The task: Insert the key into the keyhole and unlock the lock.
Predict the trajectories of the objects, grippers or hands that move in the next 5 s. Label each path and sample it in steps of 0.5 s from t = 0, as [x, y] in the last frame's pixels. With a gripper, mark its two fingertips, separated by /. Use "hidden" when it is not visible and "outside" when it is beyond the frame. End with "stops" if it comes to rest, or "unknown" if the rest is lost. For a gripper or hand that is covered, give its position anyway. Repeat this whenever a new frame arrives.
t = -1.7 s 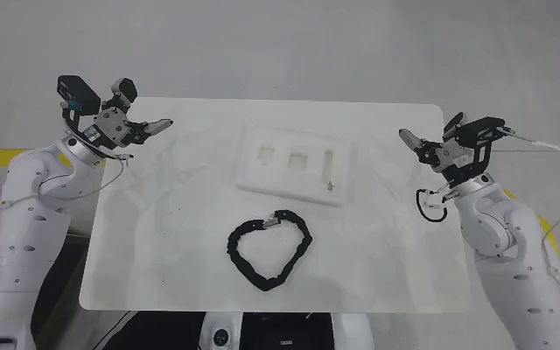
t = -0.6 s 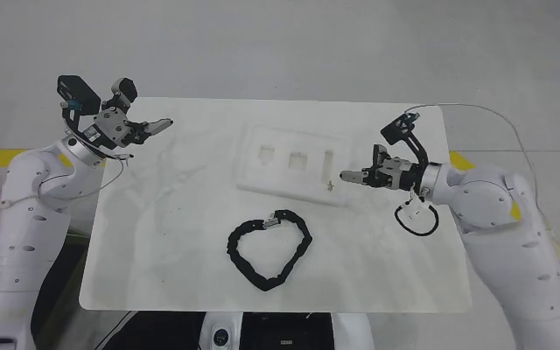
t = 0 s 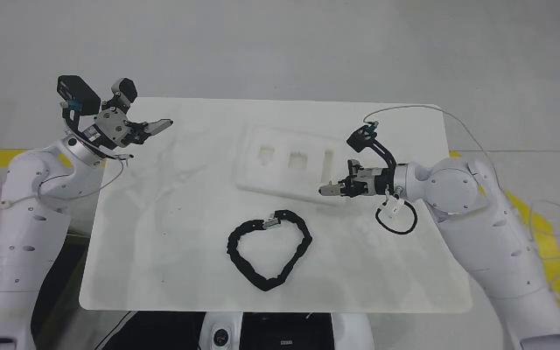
robot's right gripper: [319, 193]/[343, 170] [317, 199]/[346, 177] [304, 199]/[341, 181] [308, 197]/[329, 188] [314, 194]/[331, 188] [326, 189]/[329, 188] [329, 186]/[330, 186] [324, 192]/[333, 188] [317, 190]/[333, 184] [326, 186]/[327, 186] [335, 179]/[336, 179]

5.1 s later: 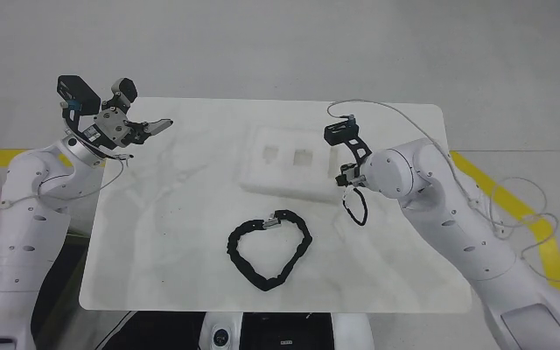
small metal key: hidden hidden [344, 179] [345, 178] [346, 179] [347, 185] [348, 192] stops
robot's left gripper: [131, 82]/[173, 124] [131, 82]/[173, 124] [131, 82]/[173, 124] [171, 99]/[205, 150] [227, 154]/[236, 211] [253, 198]/[248, 256] [261, 202]/[253, 259] [258, 201]/[252, 257] [269, 207]/[262, 261] [273, 206]/[271, 245] [271, 210]/[272, 233]
robot's right gripper: [339, 178]/[339, 178] [346, 172]/[346, 172] [344, 175]/[344, 175] [347, 172]/[347, 171] [348, 180]/[349, 180] [351, 188]/[351, 188] stops

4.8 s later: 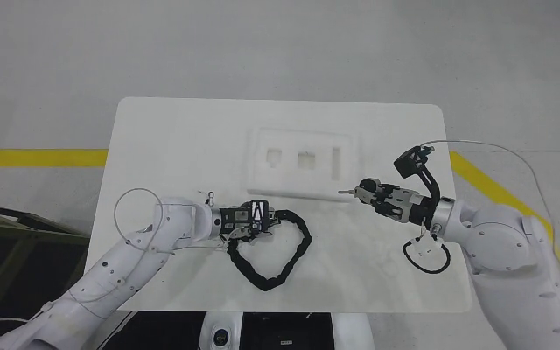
small metal key: [348, 192] [348, 192] [348, 192] [348, 192] [348, 192] [348, 192] [348, 192] [348, 192] [343, 195] [335, 202] [326, 208]
black chain lock: [270, 248] [270, 249] [270, 250] [268, 248] [267, 246] [267, 246] [267, 246] [267, 246] [271, 245] [275, 242] [280, 238]
robot's left gripper: [270, 206]/[270, 237] [271, 214]/[271, 228] [272, 217]/[272, 222] [262, 214]/[263, 218] [256, 191]/[264, 232] [259, 193]/[266, 245] [266, 197]/[270, 232] [265, 205]/[269, 223] [271, 213]/[271, 216] [279, 212]/[279, 215] [288, 208]/[288, 211]
robot's right gripper: [354, 190]/[354, 190] [354, 190]/[354, 190] [354, 190]/[354, 190] [354, 190]/[354, 190] [354, 190]/[354, 190] [354, 190]/[354, 190] [354, 190]/[354, 190] [354, 190]/[354, 190] [354, 190]/[354, 190] [354, 190]/[354, 190] [336, 202]/[336, 201]

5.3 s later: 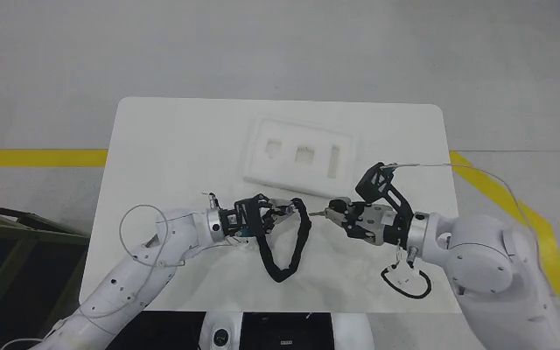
small metal key: [320, 213] [318, 211] [312, 214] [311, 212] [310, 209] [311, 208] [310, 210] [312, 204] [310, 199] stops
black chain lock: [283, 236] [283, 234] [286, 230] [286, 229] [286, 228] [285, 226] [288, 224] stops
robot's left gripper: [293, 205]/[294, 208] [293, 202]/[294, 205] [294, 203]/[295, 206] [299, 203]/[300, 206] [299, 203]/[300, 206] [293, 196]/[294, 198] [299, 192]/[300, 195] stops
robot's right gripper: [325, 212]/[325, 211] [320, 209]/[321, 209] [313, 213]/[314, 212] [306, 206]/[307, 206] [304, 204]/[305, 203] [310, 206]/[311, 206] [309, 208]/[310, 208] [314, 202]/[315, 202] [309, 197]/[309, 196] [308, 194]/[309, 194] [310, 192]/[310, 192]

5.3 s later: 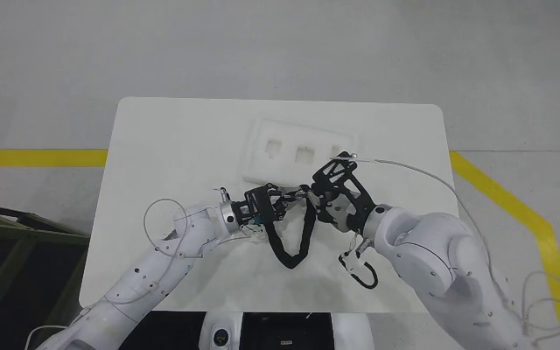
small metal key: [307, 195] [305, 195] [303, 195] [303, 195] [304, 196] [304, 199] [306, 206] [308, 210] [307, 212] [305, 214] [302, 213]
black chain lock: [290, 223] [290, 223] [290, 223] [290, 223] [290, 226] [289, 231] [290, 238] [291, 243] [291, 246] stops
robot's left gripper: [302, 190]/[303, 193] [302, 190]/[303, 193] [302, 190]/[303, 193] [302, 190]/[303, 193] [302, 192]/[303, 195] [298, 198]/[298, 201] [298, 208]/[298, 211] [303, 215]/[303, 218] stops
robot's right gripper: [307, 193]/[308, 193] [304, 192]/[305, 192] [301, 193]/[301, 192] [289, 202]/[315, 180] [293, 225]/[324, 169] [307, 233]/[329, 170] [316, 237]/[322, 169] [309, 243]/[304, 178] [310, 225]/[306, 192] [306, 223]/[302, 203] [302, 215]/[302, 214]

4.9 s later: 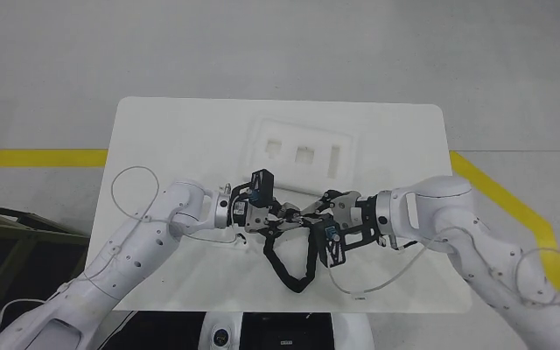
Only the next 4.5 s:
small metal key: [303, 214] [298, 209] [294, 206] [291, 207] [290, 204] [284, 199] [284, 194] [255, 194] [232, 190] [216, 186]
black chain lock: [291, 248] [292, 244] [292, 240] [291, 239] [291, 236] [288, 229] [286, 229] [271, 231] [259, 231] [250, 230]
robot's left gripper: [302, 220]/[302, 223] [304, 212]/[304, 215] [299, 206]/[299, 209] [295, 205]/[295, 208] [294, 201]/[294, 204] [292, 194]/[293, 197] [287, 192]/[289, 195] [257, 190]/[258, 192] [221, 198]/[222, 201] [204, 178]/[222, 204]
robot's right gripper: [303, 214]/[302, 213] [300, 213]/[300, 212] [289, 211]/[289, 211] [289, 231]/[293, 189] [287, 215]/[288, 201] [285, 202]/[285, 201] [281, 205]/[285, 193] [286, 227]/[311, 163] [295, 220]/[323, 160] [306, 214]/[340, 158]

